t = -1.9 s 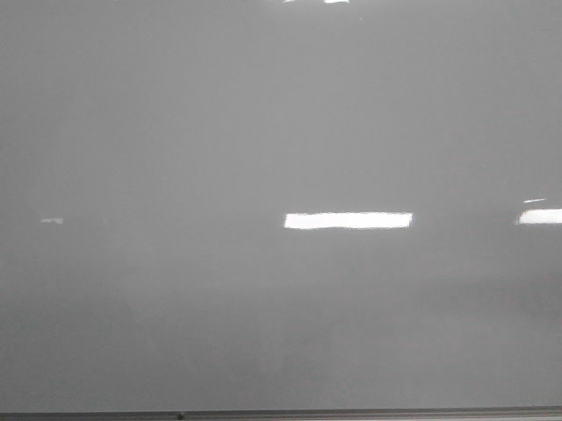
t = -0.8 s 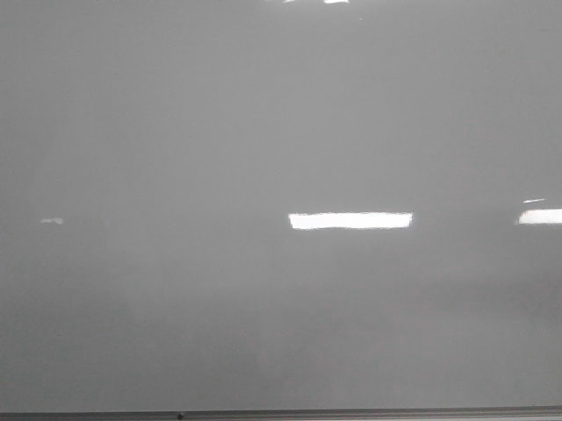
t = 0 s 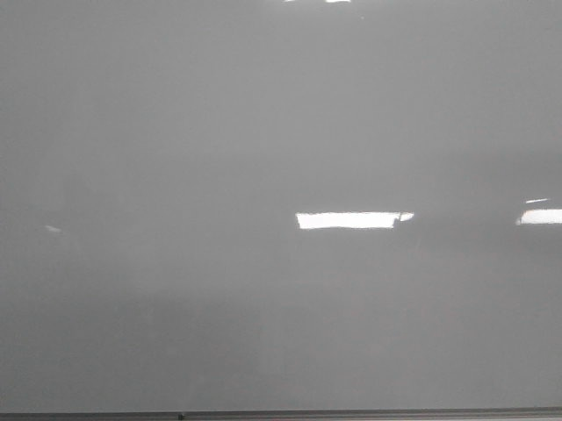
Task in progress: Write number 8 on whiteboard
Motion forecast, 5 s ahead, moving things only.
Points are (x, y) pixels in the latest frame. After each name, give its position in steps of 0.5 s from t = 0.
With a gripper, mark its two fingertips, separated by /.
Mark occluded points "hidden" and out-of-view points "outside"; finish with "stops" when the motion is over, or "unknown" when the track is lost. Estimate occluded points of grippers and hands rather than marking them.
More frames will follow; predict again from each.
black whiteboard marker with taped red magnet: hidden hidden hidden hidden hidden hidden hidden (109, 158) (180, 175) (188, 174) (213, 165)
robot's left gripper: outside outside outside outside outside outside outside (52, 213)/(59, 222) (163, 259)/(167, 276) (173, 249)/(178, 266) (183, 232)/(188, 248)
robot's right gripper: outside outside outside outside outside outside outside outside (348, 51)/(368, 38) (184, 142)/(219, 117) (188, 159)/(202, 148)

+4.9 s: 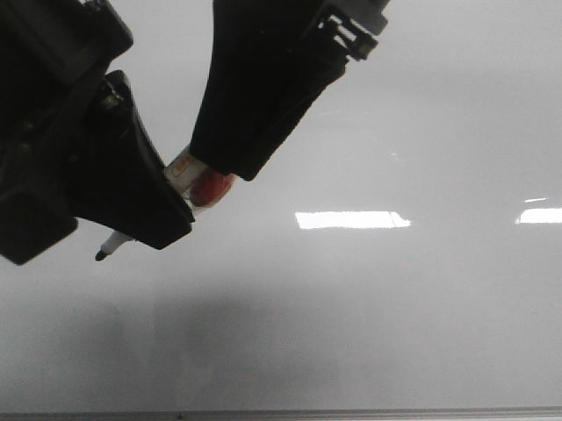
black whiteboard marker with taped red magnet: (193, 168) (272, 156) (333, 143) (313, 115) (267, 103) (272, 139) (271, 203) (257, 203) (270, 142) (252, 98) (161, 91)
robot's left gripper: (182, 237)/(188, 254) (174, 196)/(201, 247) outside outside outside outside outside outside outside outside outside
robot's right gripper: (182, 161)/(208, 141) (224, 155)/(236, 147) (355, 141)/(368, 138) (325, 109)/(342, 110) (272, 78)/(288, 79) (264, 140)/(279, 141) (314, 208)/(329, 207) (249, 199)/(265, 199) (296, 135)/(312, 137) (247, 89)/(263, 91) (235, 107)/(244, 97)

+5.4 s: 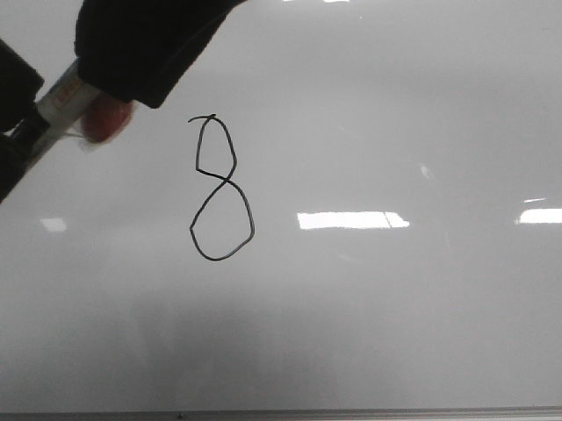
black whiteboard marker with taped red magnet: (70, 96) (27, 55) (67, 101) hidden hidden hidden hidden hidden hidden hidden hidden
robot's left gripper: outside outside (6, 137)/(2, 156) outside outside outside outside outside outside outside outside
robot's right gripper: (60, 89)/(74, 73) (7, 47)/(26, 33) outside/(51, 20) outside outside outside stops

